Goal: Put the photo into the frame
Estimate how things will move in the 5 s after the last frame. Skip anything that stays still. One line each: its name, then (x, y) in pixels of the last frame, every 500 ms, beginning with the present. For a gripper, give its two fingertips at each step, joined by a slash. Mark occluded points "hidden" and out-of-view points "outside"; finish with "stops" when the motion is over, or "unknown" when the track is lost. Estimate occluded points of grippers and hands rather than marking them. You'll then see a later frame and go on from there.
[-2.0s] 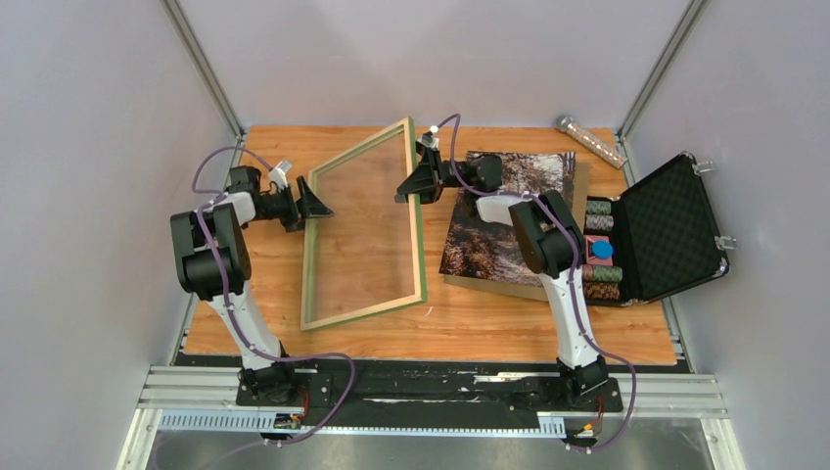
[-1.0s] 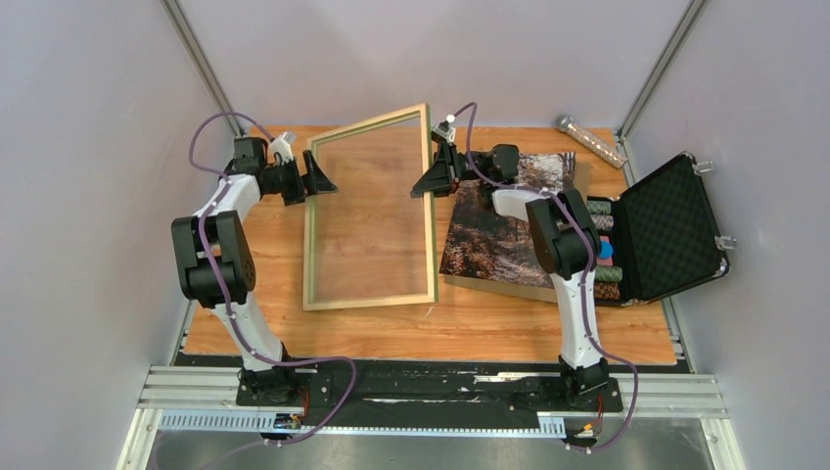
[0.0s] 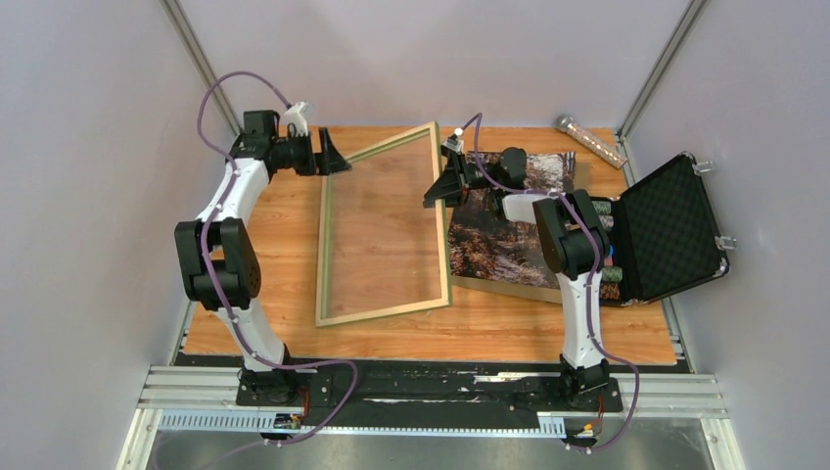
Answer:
wooden picture frame with clear pane: (380, 230) (376, 234) (373, 235) (367, 234) (367, 229) stops
robot's left gripper: (330, 168)/(351, 168) (397, 159)/(414, 168) (396, 177)/(414, 184) (393, 173)/(414, 175) (389, 174)/(410, 175) (387, 182)/(406, 190) (383, 178)/(404, 191) (373, 142)/(401, 148) (372, 131)/(402, 129) stops
robot's right gripper: (424, 196)/(423, 201) (422, 191)/(420, 199) (417, 189)/(415, 198) (412, 188)/(409, 197) (409, 180)/(406, 189) (408, 180)/(405, 188) (408, 180)/(405, 189) (406, 185)/(404, 191) stops

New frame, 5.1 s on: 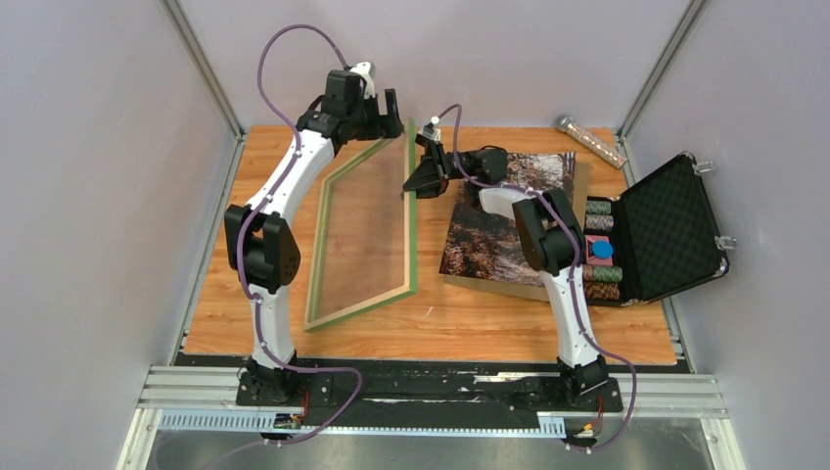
robot's left gripper: (371, 131)/(403, 129) (369, 133)/(401, 131) (370, 133)/(399, 134) (365, 131)/(390, 132) (371, 136)/(385, 136) (386, 145)/(391, 145) (392, 147)/(392, 147) (388, 146)/(388, 146) (370, 149)/(370, 149) (357, 160)/(367, 161) (353, 186)/(384, 188)
robot's right gripper: (403, 187)/(401, 193) (403, 189)/(402, 195) (404, 192)/(402, 197) (405, 193)/(404, 199) (406, 193)/(404, 198) (406, 193)/(404, 198) (406, 193)/(405, 199) (408, 194)/(407, 199) (415, 193)/(413, 198) (422, 188)/(421, 193) (423, 186)/(421, 191)

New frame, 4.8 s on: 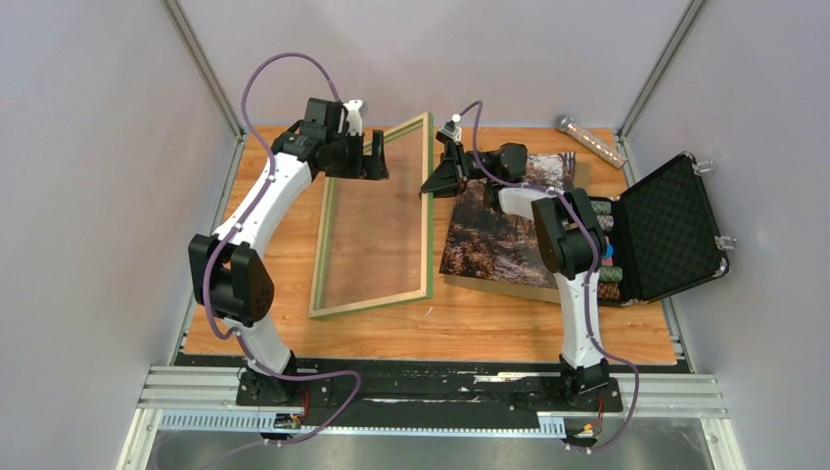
wooden picture frame with clear pane: (372, 222) (373, 219) (377, 225) (378, 230) (377, 230) (378, 230) (379, 230) stops
robot's left gripper: (355, 173)/(387, 175) (342, 196)/(373, 199) (306, 193)/(339, 193) (303, 200)/(335, 200) (303, 210)/(335, 210) (306, 227)/(337, 228) (314, 246)/(342, 249) (312, 259)/(340, 262) (318, 266)/(331, 267) (323, 267)/(323, 267) (312, 267)/(334, 268)
robot's right gripper: (422, 187)/(421, 191) (424, 187)/(422, 191) (430, 191)/(429, 195) (431, 198)/(430, 203) (429, 198)/(430, 205) (429, 201)/(432, 208) (429, 203)/(433, 209) (430, 207)/(436, 212) stops

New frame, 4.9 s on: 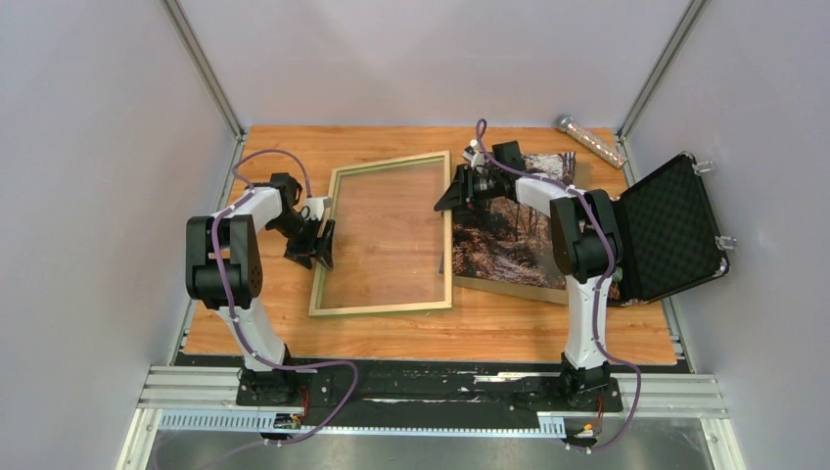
wooden picture frame with clear pane: (385, 234) (381, 225) (385, 220) (387, 218) (388, 226) (400, 230) (410, 233) (415, 239) (413, 252) (407, 246) (410, 238)
robot's left gripper: (311, 267)/(332, 268) (318, 264)/(341, 263) (348, 257)/(369, 256) (353, 248)/(375, 246) (353, 238)/(376, 235) (347, 236)/(373, 233) (341, 233)/(368, 230) (334, 232)/(362, 227) (335, 231)/(362, 226) (339, 232)/(363, 227) (344, 236)/(350, 235)
robot's right gripper: (435, 208)/(441, 212) (425, 189)/(426, 195) (409, 177)/(407, 183) (411, 177)/(407, 184) (407, 189)/(405, 196) (426, 193)/(428, 202) (441, 199)/(450, 211) (462, 216)/(472, 229) (470, 241)/(480, 252) (462, 237)/(472, 246) (460, 210)/(469, 217)

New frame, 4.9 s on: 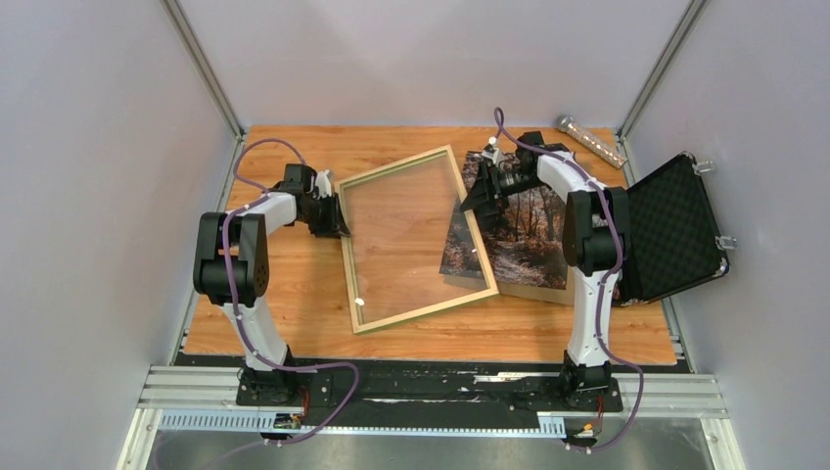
wooden picture frame with clear pane: (410, 238) (412, 238) (413, 239) (414, 237) (415, 232) (417, 230) (416, 228) (414, 226) stops
robot's left gripper: (343, 236)/(351, 235) (347, 234)/(352, 232) (348, 232)/(352, 229) (349, 231)/(352, 227) (349, 230)/(353, 227) (355, 234)/(358, 231) stops
robot's right gripper: (460, 210)/(469, 217) (459, 209)/(468, 218) (465, 235)/(472, 249) (473, 251)/(480, 261) (470, 263)/(472, 267) (476, 252)/(476, 256) (469, 250)/(469, 254) (473, 242)/(472, 246) (474, 244)/(473, 248) (471, 232)/(469, 237) (465, 217)/(465, 222)

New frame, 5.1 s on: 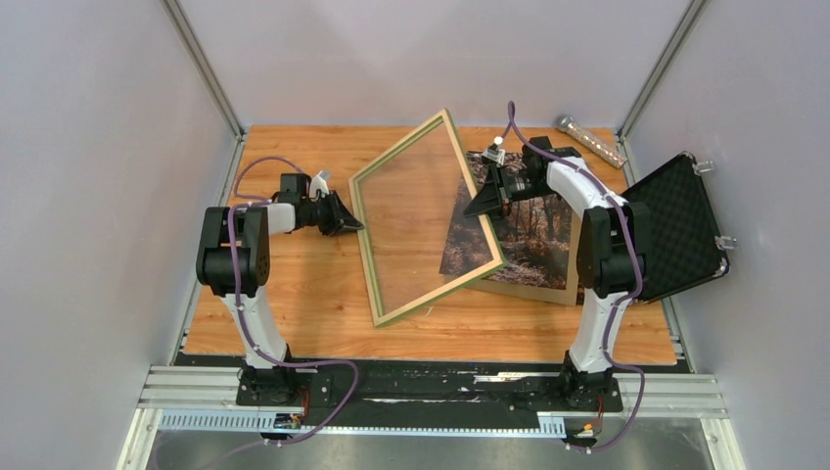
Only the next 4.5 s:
wooden picture frame with clear pane: (416, 221) (418, 222) (420, 223) (416, 235) (387, 243) (366, 243) stops
robot's left gripper: (360, 229)/(363, 227) (360, 229)/(363, 227) (360, 229)/(363, 227) (352, 229)/(355, 227) (323, 227)/(326, 226) (301, 227)/(305, 226) (289, 220)/(308, 216) (279, 213)/(309, 208) (272, 197)/(305, 195) (308, 180)/(337, 181)
robot's right gripper: (464, 214)/(465, 219) (463, 211)/(465, 217) (465, 214)/(473, 219) (465, 229)/(479, 233) (439, 250)/(454, 251) (422, 249)/(437, 250) (423, 256)/(438, 257) (439, 241)/(457, 235) (479, 223)/(500, 217) (479, 229)/(498, 223)

